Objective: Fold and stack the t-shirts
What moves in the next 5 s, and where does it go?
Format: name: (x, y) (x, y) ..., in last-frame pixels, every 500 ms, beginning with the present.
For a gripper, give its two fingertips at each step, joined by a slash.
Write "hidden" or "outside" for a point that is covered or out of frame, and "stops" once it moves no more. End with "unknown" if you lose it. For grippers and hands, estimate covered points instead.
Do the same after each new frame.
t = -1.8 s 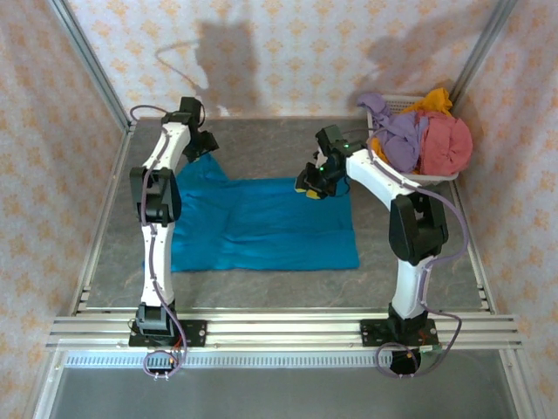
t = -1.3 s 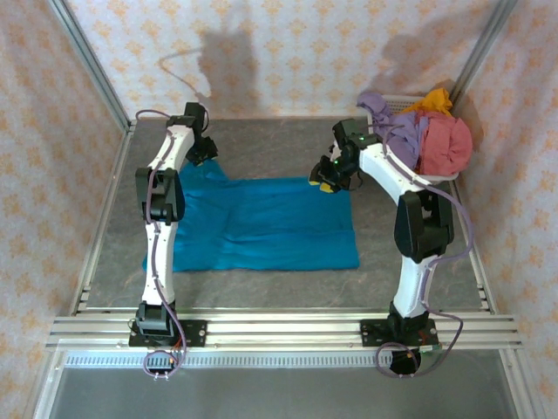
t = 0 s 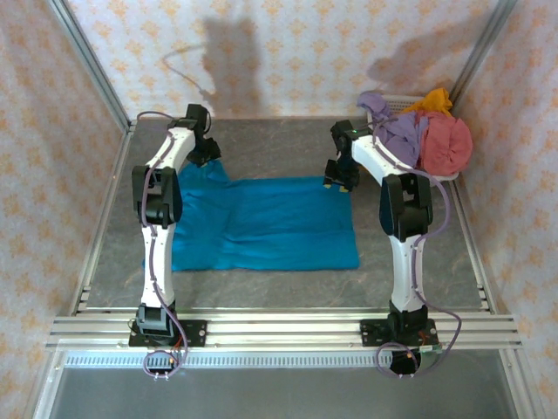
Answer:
robot's left gripper: (205, 163)/(214, 158) (206, 162)/(215, 157) (207, 164)/(213, 160) (206, 162)/(214, 157) (207, 162)/(216, 156) (212, 164)/(221, 160) (215, 165)/(215, 165) (215, 165)/(215, 165) (214, 167)/(214, 167) (207, 166)/(207, 166) (200, 174)/(200, 174)
robot's right gripper: (329, 187)/(340, 190) (329, 187)/(339, 190) (328, 187)/(339, 190) (328, 186)/(338, 190) (328, 187)/(338, 190) (328, 175)/(339, 178) (331, 169)/(341, 171) (335, 171)/(346, 171) (337, 176)/(339, 176) (341, 180)/(341, 180) (347, 189)/(347, 189)

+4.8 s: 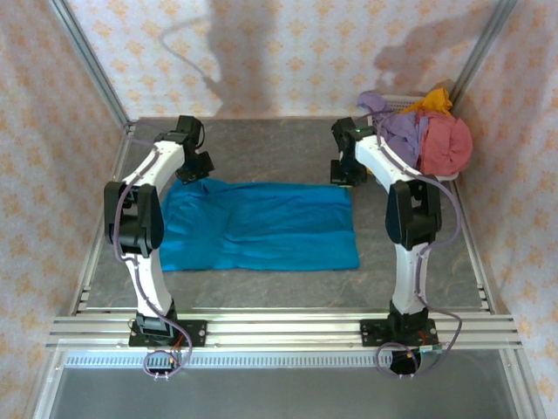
robot's left gripper: (202, 176)/(203, 176) (198, 181)/(198, 181) (195, 197)/(195, 196) (195, 197)/(195, 197) (196, 197)/(196, 197) (197, 169)/(197, 169) (198, 160)/(198, 160) (196, 172)/(196, 172) (191, 200)/(191, 200) (189, 229)/(199, 226) (177, 216)/(189, 209)
robot's right gripper: (344, 185)/(344, 185) (347, 197)/(347, 197) (345, 211)/(355, 211) (347, 213)/(356, 215) (349, 218)/(349, 218) (349, 175)/(349, 175) (351, 169)/(351, 169) (351, 182)/(351, 182) (358, 205)/(358, 205) (357, 216)/(365, 219) (315, 215)/(324, 217)

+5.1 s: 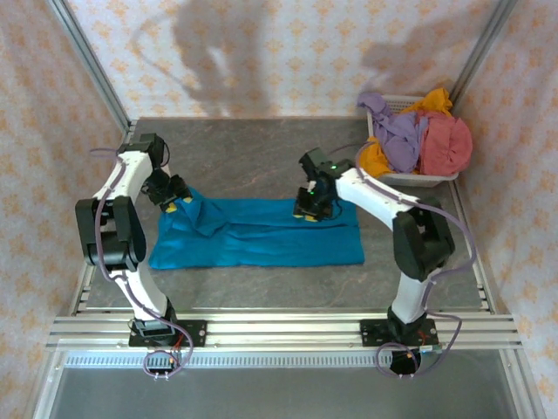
robot's left gripper: (176, 209)/(188, 202) (192, 203)/(203, 198) (198, 202)/(198, 202) (193, 208)/(193, 207) (193, 208)/(193, 207) (191, 209)/(191, 209) (179, 215)/(179, 214) (176, 232)/(176, 232) (173, 241)/(173, 241) (175, 261)/(175, 261) (169, 263)/(183, 256)
robot's right gripper: (299, 215)/(307, 218) (258, 215)/(265, 219) (228, 224)/(236, 227) (209, 231)/(216, 234) (208, 233)/(215, 236) (210, 234)/(210, 234) (224, 244)/(224, 244) (224, 245)/(224, 245) (224, 244)/(224, 244) (226, 245)/(226, 245) (228, 240)/(239, 244)

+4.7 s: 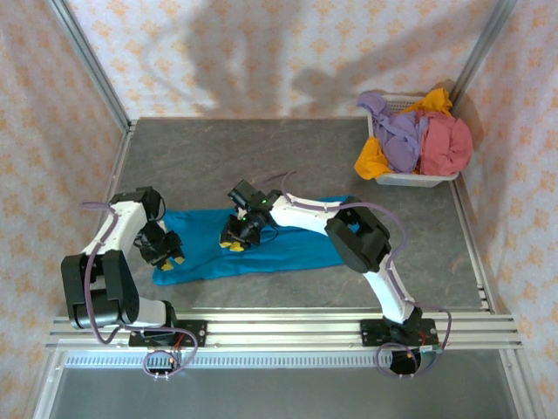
teal t-shirt: (261, 239) (261, 239) (262, 239) (266, 231) (271, 222) (273, 221) (272, 223) (270, 218) (265, 216) (261, 214) (257, 213)
robot's left gripper: (172, 267)/(179, 263) (179, 253)/(192, 244) (197, 244)/(206, 232) (209, 214)/(217, 204) (227, 160)/(236, 152) (218, 172)/(228, 163) (221, 192)/(229, 182) (235, 166)/(242, 157) (229, 161)/(239, 153) (230, 189)/(241, 181) (231, 178)/(243, 171)
robot's right gripper: (224, 246)/(230, 248) (240, 224)/(252, 228) (271, 211)/(284, 217) (288, 217)/(302, 223) (301, 226)/(316, 231) (301, 241)/(317, 247) (290, 249)/(305, 255) (267, 245)/(281, 254) (255, 234)/(269, 242) (270, 249)/(285, 255) (259, 248)/(273, 256)

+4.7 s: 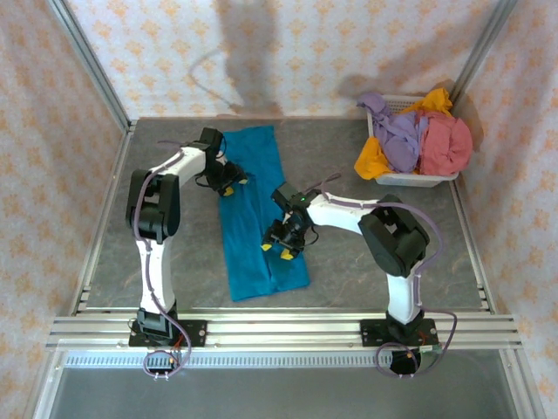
teal t-shirt: (259, 213) (256, 212) (254, 212) (253, 211) (253, 211) (253, 211) (252, 209) (250, 190) (250, 183) (249, 178) (249, 177)
robot's left gripper: (233, 191)/(244, 182) (225, 180)/(238, 173) (221, 252)/(235, 247) (212, 288)/(222, 283) (214, 293)/(223, 288) (220, 290)/(227, 286) (228, 281)/(229, 281) (224, 232)/(224, 232) (221, 202)/(221, 202) (219, 177)/(220, 177) (220, 175)/(220, 175)
robot's right gripper: (267, 249)/(281, 256) (265, 247)/(280, 253) (300, 275)/(315, 279) (300, 274)/(310, 279) (294, 280)/(302, 283) (292, 282)/(299, 284) (293, 276)/(293, 276) (276, 218)/(276, 218) (279, 192)/(279, 192) (278, 178)/(278, 178) (276, 169)/(276, 169)

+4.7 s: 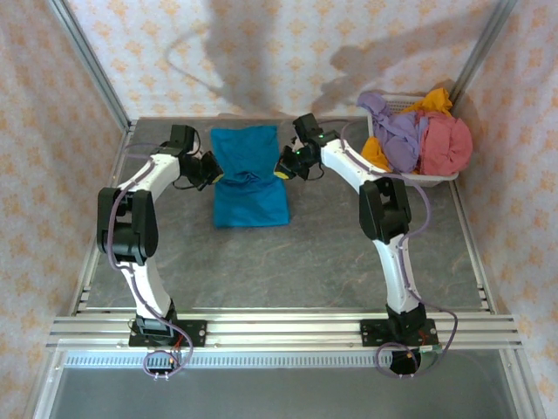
teal t-shirt: (249, 177) (249, 177) (249, 176) (250, 173) (253, 161) (253, 161) (253, 161) (255, 167) (265, 192) (271, 221) (271, 230)
robot's left gripper: (221, 175)/(221, 175) (213, 174)/(217, 169) (212, 179)/(218, 170) (244, 192)/(250, 183) (249, 150)/(255, 142) (240, 160)/(246, 151) (232, 187)/(240, 178) (234, 199)/(243, 191) (241, 227)/(250, 219) (244, 274)/(255, 265) (226, 282)/(237, 274)
robot's right gripper: (277, 174)/(277, 174) (275, 161)/(283, 168) (282, 170)/(292, 177) (286, 173)/(296, 181) (290, 185)/(300, 193) (281, 181)/(291, 188) (271, 183)/(281, 189) (272, 191)/(282, 198) (283, 227)/(294, 233) (311, 266)/(323, 272) (318, 274)/(330, 281)

